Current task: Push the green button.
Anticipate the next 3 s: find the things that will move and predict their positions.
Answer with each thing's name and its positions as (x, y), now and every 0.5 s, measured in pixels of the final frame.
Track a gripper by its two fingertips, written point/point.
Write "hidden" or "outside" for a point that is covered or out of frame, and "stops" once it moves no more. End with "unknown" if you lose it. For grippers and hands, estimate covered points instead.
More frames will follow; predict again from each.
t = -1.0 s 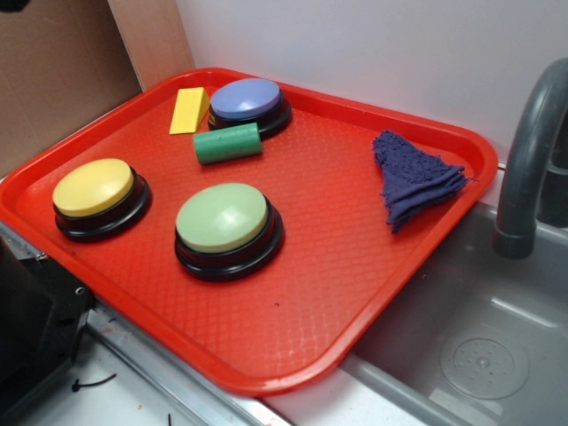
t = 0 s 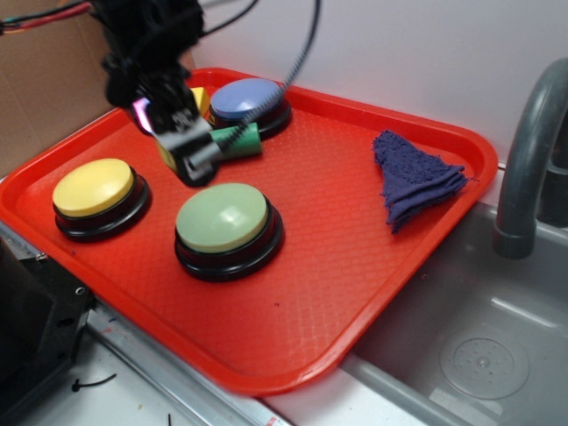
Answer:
robot's right gripper: (164, 135)/(201, 169) (210, 196)/(238, 238) (204, 205)/(231, 248) (200, 162)/(228, 207) (179, 117)/(209, 159) (153, 93)/(185, 134) (145, 78)/(177, 120)

